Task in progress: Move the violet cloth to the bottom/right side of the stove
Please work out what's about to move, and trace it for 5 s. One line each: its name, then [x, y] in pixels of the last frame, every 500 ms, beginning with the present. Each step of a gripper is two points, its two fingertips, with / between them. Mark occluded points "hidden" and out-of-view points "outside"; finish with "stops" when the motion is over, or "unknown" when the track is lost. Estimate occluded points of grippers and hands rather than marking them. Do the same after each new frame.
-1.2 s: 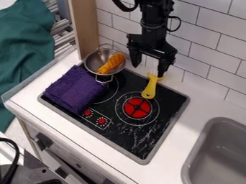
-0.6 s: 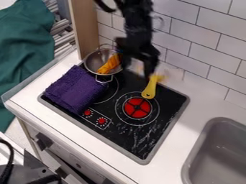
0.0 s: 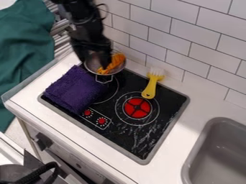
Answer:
violet cloth: [76, 89] [76, 89] [76, 89] [76, 88] [75, 91] [78, 93] [84, 96] [89, 97] [89, 97] [90, 97] [91, 95]
black robot gripper: [82, 61]/[105, 69] [63, 73]/[83, 81] [62, 82]/[81, 90] [62, 85]/[81, 94] [63, 89]/[82, 98] [67, 89]/[89, 98] [74, 86]/[98, 96] [79, 84]/[105, 96] [79, 90]/[104, 99] [80, 93]/[105, 100] [81, 94]/[105, 101]

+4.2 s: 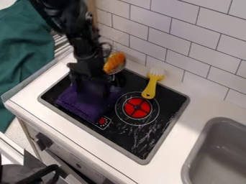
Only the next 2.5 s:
violet cloth: [89, 97] [90, 96] [91, 95] [93, 94] [111, 104] [132, 115]
steel pot: [105, 63] [106, 62] [107, 61] [107, 60] [109, 62] [111, 62]
black robot gripper: [79, 92]/[104, 100] [80, 93]/[105, 101] [82, 94]/[106, 102] [83, 95]/[106, 103] [100, 104]/[124, 114] [120, 113]/[144, 126]

